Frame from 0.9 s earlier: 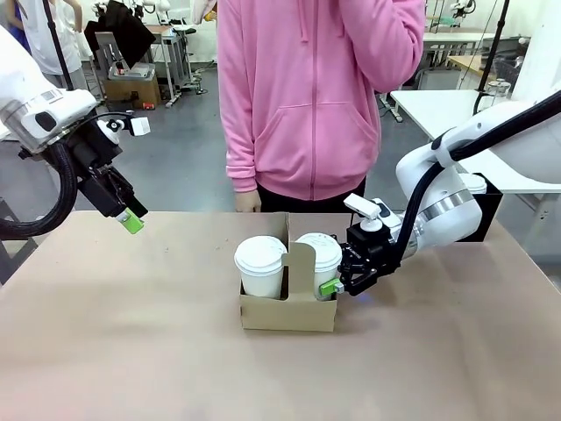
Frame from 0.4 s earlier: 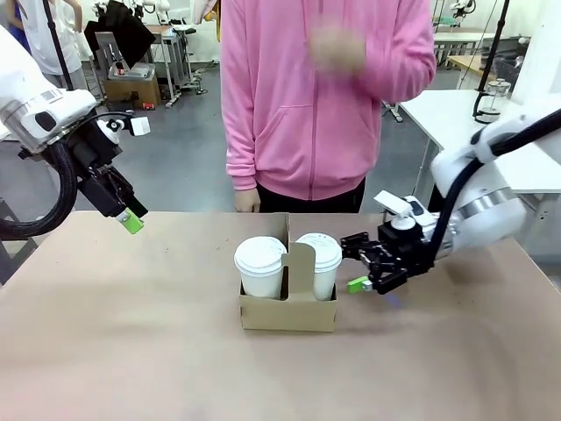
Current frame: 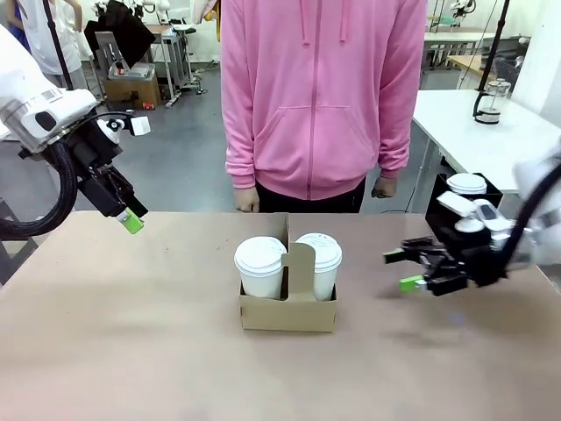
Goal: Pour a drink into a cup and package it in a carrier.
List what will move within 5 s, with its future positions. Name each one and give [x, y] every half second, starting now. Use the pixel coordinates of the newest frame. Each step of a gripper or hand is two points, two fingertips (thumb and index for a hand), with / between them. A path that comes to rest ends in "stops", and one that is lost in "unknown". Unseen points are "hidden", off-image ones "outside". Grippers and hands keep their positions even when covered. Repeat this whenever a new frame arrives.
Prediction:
brown cardboard cup carrier: [288, 286] [288, 286] [288, 286] [288, 286] [290, 279] [313, 237] [399, 156] [471, 110] [505, 113] stops
white lidded paper cup: [261, 271] [261, 271] [261, 271] [261, 271] [266, 263] [302, 217] [387, 142] [458, 100] [494, 106] [502, 106] [502, 106]
white lidded paper cup: [317, 268] [317, 268] [317, 268] [317, 268] [318, 261] [337, 216] [418, 142] [487, 99] [516, 102] hidden hidden
hand on the left: [256, 212]/[248, 214] [258, 211]/[251, 214] [252, 207]/[245, 211] [280, 182]/[278, 195] [301, 215]/[288, 225] [333, 181]/[323, 185] [413, 110]/[413, 110] [484, 72]/[491, 71] [524, 78]/[532, 78] [479, 113]/[487, 114] [396, 170]/[406, 171]
hand on the right: [373, 195]/[380, 196] [368, 210]/[374, 212] [368, 210]/[373, 213] [367, 210]/[373, 213] [363, 198]/[362, 202] [349, 167]/[351, 170] outside outside outside outside outside
robot's right gripper: [376, 262]/[392, 286] [466, 252]/[463, 266] stops

